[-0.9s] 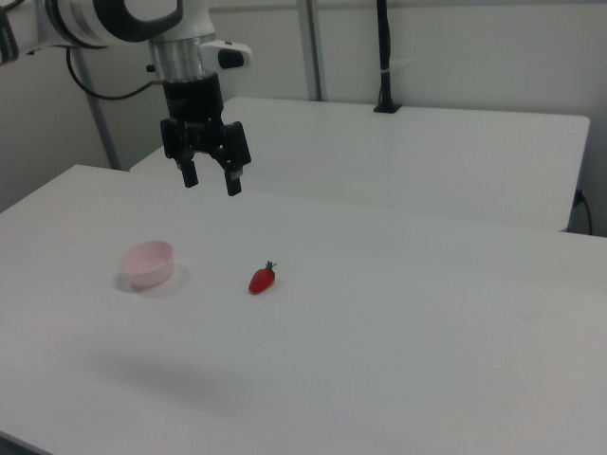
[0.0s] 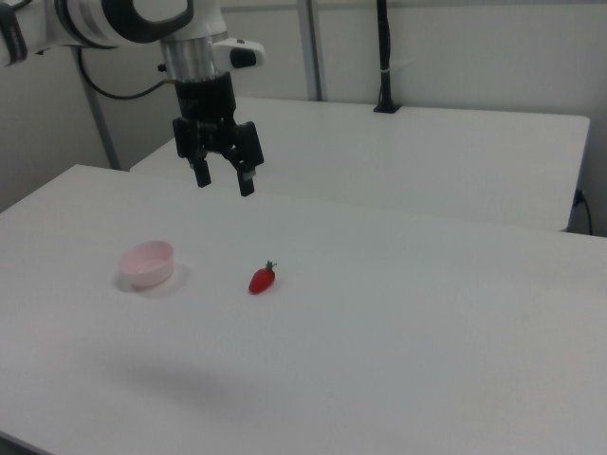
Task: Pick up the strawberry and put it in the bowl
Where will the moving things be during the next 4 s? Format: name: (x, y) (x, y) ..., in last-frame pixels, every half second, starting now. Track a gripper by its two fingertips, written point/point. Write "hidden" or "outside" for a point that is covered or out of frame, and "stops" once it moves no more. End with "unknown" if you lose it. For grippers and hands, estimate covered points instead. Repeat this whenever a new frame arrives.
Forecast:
red strawberry: (263, 279) (263, 279) (263, 279) (263, 279) (253, 273) (230, 259) (198, 246) (135, 246) (143, 264)
gripper: (249, 193)/(209, 186) (254, 195)/(215, 186) (250, 226)/(219, 215) (252, 262)/(229, 251) (272, 282)/(253, 272) (269, 283)/(257, 277) (205, 248)/(193, 244) (147, 252)/(134, 248) (162, 235)/(136, 228)

